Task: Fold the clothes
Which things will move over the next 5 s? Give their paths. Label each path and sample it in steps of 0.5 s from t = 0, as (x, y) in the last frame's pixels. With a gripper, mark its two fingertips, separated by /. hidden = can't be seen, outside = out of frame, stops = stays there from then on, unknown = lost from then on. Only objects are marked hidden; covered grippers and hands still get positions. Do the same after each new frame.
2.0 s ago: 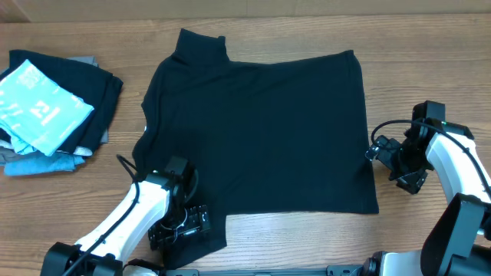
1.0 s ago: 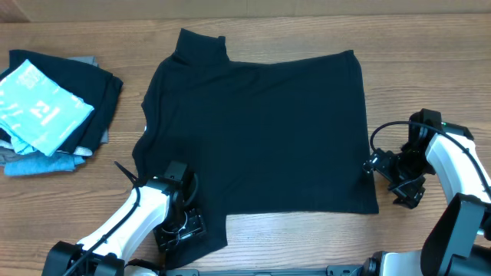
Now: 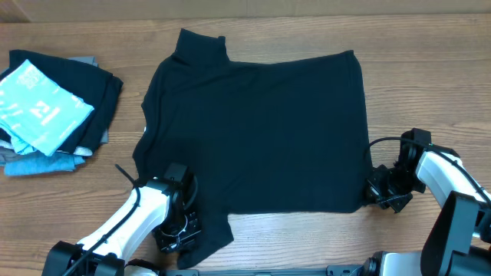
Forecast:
black t-shirt: (249, 139) (249, 139) (249, 139) (249, 139) (249, 139) (250, 136) (251, 128) (252, 121) (251, 114) (250, 108) (251, 106)
robot's left gripper: (189, 248)/(190, 247) (183, 245)/(184, 244) (170, 259)/(195, 249) (180, 259)/(185, 257) (171, 268)/(195, 257) (186, 258)/(186, 258) (183, 201)/(183, 201) (163, 166)/(163, 166) (164, 142)/(165, 142) (161, 104)/(161, 104) (166, 108)/(166, 107)
robot's right gripper: (366, 198)/(369, 202) (366, 198)/(368, 200) (365, 196)/(368, 200) (366, 197)/(367, 198) (365, 196)/(368, 198) (366, 198)/(367, 199) (375, 183)/(375, 183) (373, 166)/(373, 166) (373, 146)/(373, 146) (375, 118)/(375, 119) (363, 114)/(363, 114)

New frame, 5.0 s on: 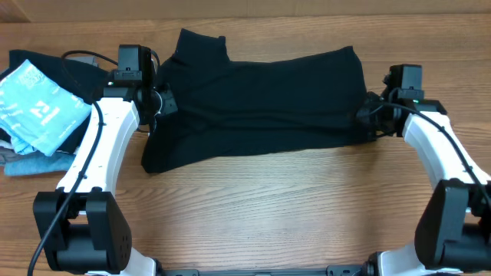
black t-shirt: (251, 106) (251, 106) (251, 106) (251, 106) (251, 106) (253, 107) (257, 111) (262, 115) stops
robot's left gripper: (166, 108)/(166, 107) (166, 108)/(166, 108) (157, 99)/(172, 94) (194, 133)/(194, 133) (184, 149)/(184, 149) (163, 158)/(163, 158) (149, 154)/(149, 154) (179, 124)/(179, 124) (182, 122)/(182, 122) (187, 107)/(187, 107) (194, 105)/(194, 105)
robot's right gripper: (363, 114)/(363, 114) (363, 108)/(364, 109) (353, 97)/(377, 105) (352, 123)/(352, 123) (353, 133)/(353, 133) (357, 155)/(357, 155) (361, 170)/(361, 170) (360, 129)/(360, 129) (359, 116)/(359, 116) (353, 113)/(353, 113) (348, 117)/(348, 117)

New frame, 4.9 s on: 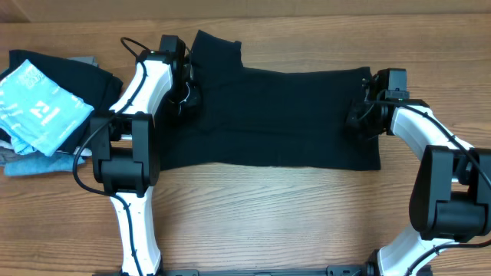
robot's left gripper: (194, 111)/(194, 111) (178, 22)/(194, 18) (184, 20)/(209, 19) (194, 39)/(217, 41) (194, 32)/(215, 36) (200, 40)/(208, 42) (202, 25)/(203, 25) (201, 38)/(203, 38) (201, 39)/(202, 39) (197, 39)/(197, 39) (193, 44)/(193, 44)
robot's right gripper: (348, 118)/(348, 118) (356, 89)/(363, 92) (357, 49)/(383, 58) (351, 71)/(376, 79) (351, 75)/(377, 83) (358, 79)/(370, 83) (365, 78)/(365, 78) (357, 67)/(374, 72) (357, 69)/(368, 71) (359, 67)/(359, 67) (363, 64)/(363, 64)

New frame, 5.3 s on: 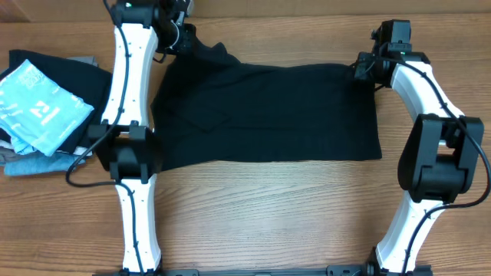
black t-shirt: (259, 112) (259, 120) (257, 125) (258, 133) stops
robot's left gripper: (189, 48)/(189, 48) (174, 76)/(174, 76) (174, 78)/(174, 78) (162, 109)/(162, 109) (138, 137)/(139, 137) (148, 143)/(148, 143) (149, 147)/(149, 147) (134, 140)/(154, 133) (189, 103)/(192, 103) (206, 125)/(208, 125) (205, 126)/(206, 126)
robot's right gripper: (365, 72)/(365, 72) (371, 82)/(371, 82) (372, 100)/(373, 100) (370, 105)/(370, 105) (374, 122)/(374, 122) (373, 132)/(373, 132) (371, 135)/(371, 135) (361, 135)/(386, 142) (342, 116)/(342, 116) (349, 153)/(349, 153) (338, 128)/(338, 128)

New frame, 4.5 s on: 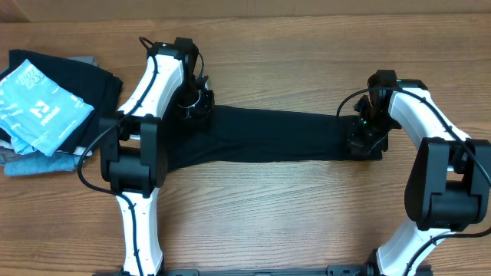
robot's left gripper: (206, 125)/(208, 125) (205, 126)/(206, 126) (219, 122)/(220, 122) (220, 126)/(222, 126) (223, 125)/(224, 125) (231, 123)/(232, 123) (237, 122)/(238, 122) (236, 123)/(238, 123) (234, 123)/(236, 123) (231, 124)/(236, 124) (229, 123)/(237, 124)
robot's right gripper: (349, 153)/(349, 153) (338, 128)/(338, 128) (278, 131)/(278, 131) (280, 140)/(280, 140) (290, 167)/(290, 167) (282, 134)/(282, 134) (285, 166)/(285, 166) (297, 151)/(297, 151) (347, 138)/(352, 139) (386, 129)/(394, 133) (382, 130)/(388, 132)

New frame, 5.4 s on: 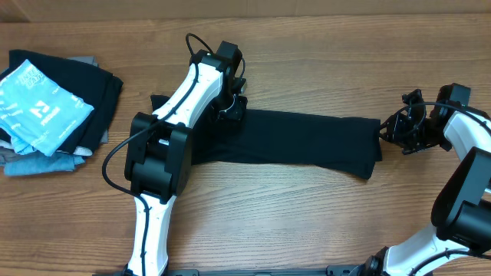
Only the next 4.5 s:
robot's right gripper: (375, 133)/(383, 136) (375, 132)/(381, 135) (374, 132)/(374, 132) (377, 108)/(377, 108) (372, 110)/(382, 114) (351, 136)/(353, 137) (376, 137)/(384, 146) (370, 143)/(378, 152) (372, 146)/(372, 146) (381, 137)/(381, 137)

